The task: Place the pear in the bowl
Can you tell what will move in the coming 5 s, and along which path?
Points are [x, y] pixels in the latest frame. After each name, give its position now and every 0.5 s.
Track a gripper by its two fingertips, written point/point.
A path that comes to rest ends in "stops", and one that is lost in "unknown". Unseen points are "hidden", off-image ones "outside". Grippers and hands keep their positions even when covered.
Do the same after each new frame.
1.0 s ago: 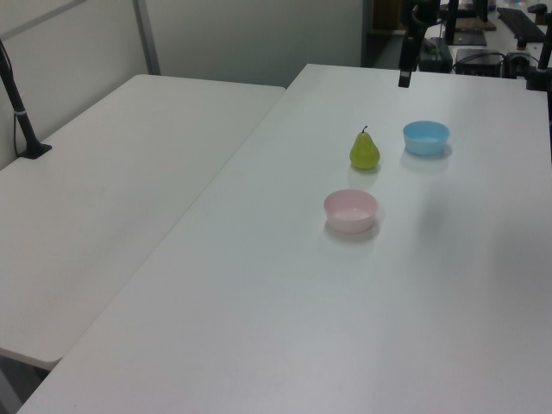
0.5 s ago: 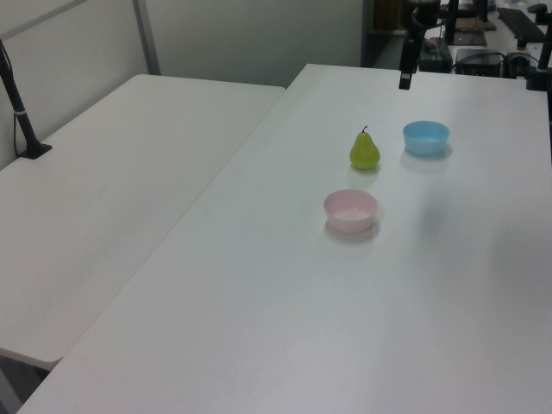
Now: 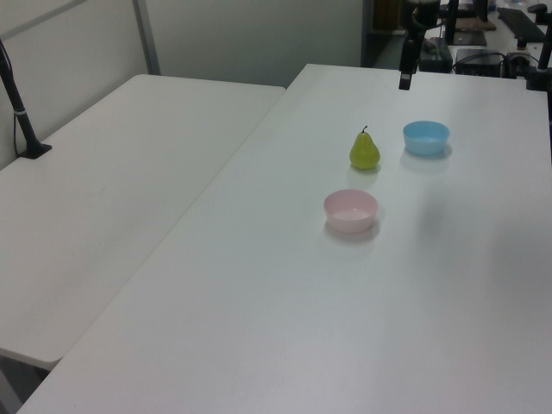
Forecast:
green pear: [365, 152] [365, 152] [365, 152] [365, 152] [365, 152] [365, 152] [365, 152] [362, 152] [360, 139] [371, 115] [390, 100]
gripper: [410, 75]/[404, 90] [410, 75]/[404, 90] [408, 72]/[412, 88] [406, 72]/[410, 89] [392, 89]/[394, 105] [376, 109]/[371, 125] [369, 136]/[363, 153] [362, 150]/[358, 163] [358, 140]/[354, 153] [368, 115]/[366, 128] [388, 101]/[387, 113]

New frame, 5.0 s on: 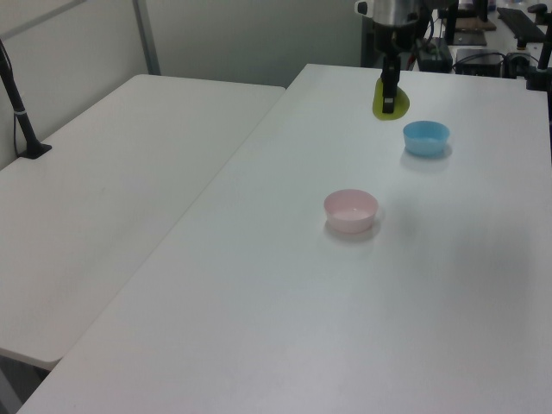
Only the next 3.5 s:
green pear: [391, 99] [377, 121] [360, 155] [351, 185] [349, 202] stops
gripper: [388, 100]/[387, 113] [376, 121]/[372, 135] [359, 154]/[355, 170] [348, 185]/[344, 203] [346, 199]/[342, 217] [348, 188]/[342, 212] [376, 125]/[365, 147] [415, 74]/[399, 92]

